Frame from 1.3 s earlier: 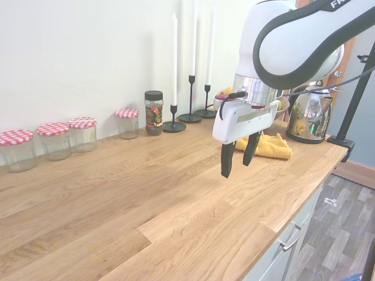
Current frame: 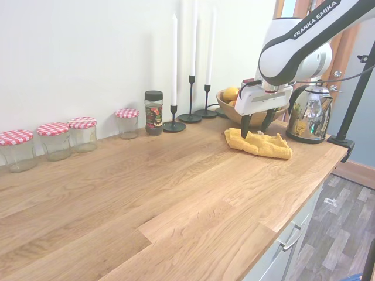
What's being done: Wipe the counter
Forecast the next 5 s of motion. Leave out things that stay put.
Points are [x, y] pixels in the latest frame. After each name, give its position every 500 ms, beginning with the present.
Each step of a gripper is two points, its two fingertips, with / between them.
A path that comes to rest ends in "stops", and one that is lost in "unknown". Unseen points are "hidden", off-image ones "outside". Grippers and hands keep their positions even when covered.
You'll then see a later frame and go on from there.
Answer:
yellow cloth: [258, 145] [258, 145] [258, 145] [258, 144] [258, 143] [258, 142] [249, 143] [221, 150] [197, 160] [190, 166] [184, 171]
robot gripper: [244, 138]/[263, 131] [251, 142]/[270, 136] [250, 145]/[268, 142] [252, 144]/[266, 141] [254, 143]/[265, 140] [256, 142]/[263, 140] [247, 144]/[255, 141] [220, 152]/[227, 147] [195, 163]/[203, 157] [188, 168]/[196, 162] [182, 173]/[190, 167]

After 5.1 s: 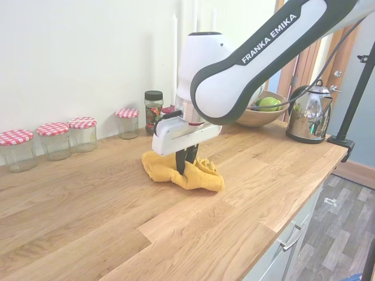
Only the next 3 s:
yellow cloth: [182, 172] [206, 161] [229, 150] [243, 144] stops
robot gripper: [180, 174]/[189, 168] [204, 163]/[212, 158] [227, 151]/[235, 147] [241, 144]/[249, 141] [239, 142]/[249, 139] [238, 139]/[249, 138] [237, 138]/[250, 137]

